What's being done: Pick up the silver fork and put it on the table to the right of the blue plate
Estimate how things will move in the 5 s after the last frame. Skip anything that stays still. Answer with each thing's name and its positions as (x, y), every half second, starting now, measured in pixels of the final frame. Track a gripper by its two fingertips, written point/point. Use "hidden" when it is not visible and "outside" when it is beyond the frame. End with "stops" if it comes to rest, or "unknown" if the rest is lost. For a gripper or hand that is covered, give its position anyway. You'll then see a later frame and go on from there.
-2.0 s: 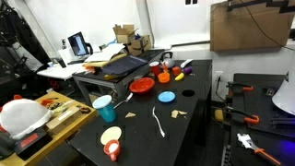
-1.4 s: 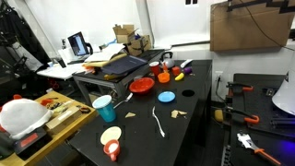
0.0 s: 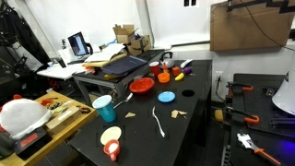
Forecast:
gripper: (192, 6)/(186, 6) (184, 19)/(176, 22) (174, 36)/(166, 41) (167, 50)/(159, 56) (163, 62)/(154, 68) (159, 72)/(148, 78) (157, 81)/(145, 88) (157, 86)/(144, 95) (160, 91)/(146, 99) (161, 95)/(148, 104) (164, 99)/(149, 108)

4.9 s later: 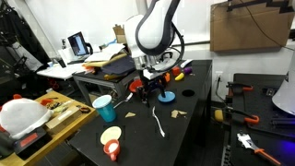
silver fork: (159, 122) (159, 122) (159, 122) (158, 122) (158, 121) (157, 117) (159, 106) (165, 96) (172, 89) (178, 83) (181, 86)
gripper: (163, 97)/(148, 106) (167, 105)/(153, 114) (167, 111)/(153, 121) (164, 115)/(150, 123) (159, 117)/(152, 121) (155, 110)/(154, 111) (155, 101)/(154, 102) (161, 90)/(160, 91) (167, 83)/(166, 84) (175, 79)/(175, 80) (179, 82)/(178, 82)

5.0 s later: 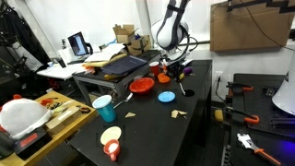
silver fork: (181, 86) (177, 91) stops
gripper: (179, 82)/(178, 82) (175, 86)/(174, 87) (174, 85)/(173, 85) (175, 84)/(171, 86) (168, 78)/(159, 85) (161, 75)/(149, 84) (155, 73)/(144, 82) (153, 73)/(142, 82) (152, 72)/(142, 82) (151, 68)/(141, 77) (151, 61)/(141, 71)

